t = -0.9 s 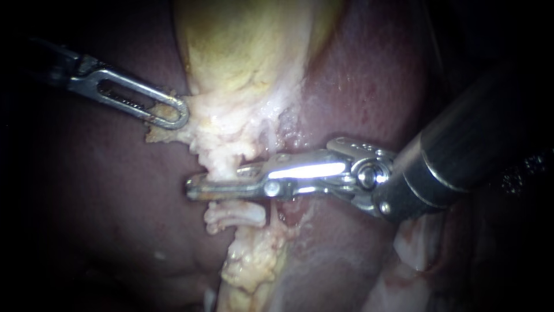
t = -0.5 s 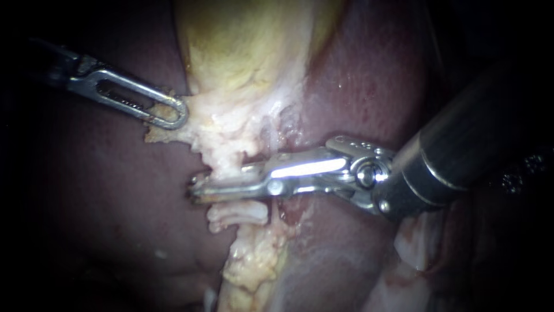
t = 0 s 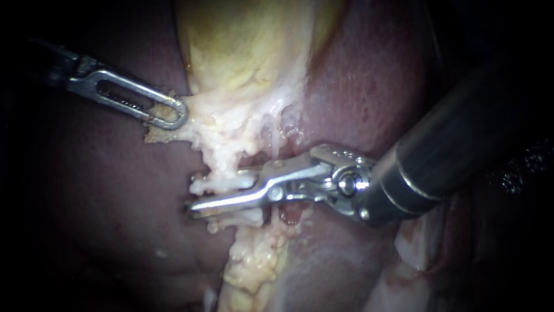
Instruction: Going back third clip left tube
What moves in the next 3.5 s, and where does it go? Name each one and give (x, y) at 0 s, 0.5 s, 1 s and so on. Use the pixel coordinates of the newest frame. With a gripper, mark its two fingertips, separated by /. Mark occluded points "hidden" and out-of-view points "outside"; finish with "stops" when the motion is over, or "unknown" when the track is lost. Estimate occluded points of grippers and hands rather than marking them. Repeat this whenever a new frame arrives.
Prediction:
white surgical clip: (223, 182) (226, 167) (230, 165) (229, 169) (228, 172) (228, 172) (233, 172) (239, 172)
pale duct with fatty tissue: (223, 158) (227, 155) (229, 153) (227, 154) (226, 155) (226, 155) (231, 157) (240, 158)
left gripper: (186, 118)/(183, 121) (186, 119)/(183, 122) (186, 119)/(183, 122) (185, 119)/(182, 123) (184, 120)/(181, 124) (184, 120)/(182, 124) (193, 122)/(191, 125) (213, 124)/(210, 128)
right gripper: (203, 174)/(188, 211) (206, 159)/(197, 201) (222, 151)/(216, 191) (266, 157)/(265, 203) (300, 160)/(304, 212) (321, 155)/(326, 208) (328, 153)/(334, 207) (329, 154)/(335, 209)

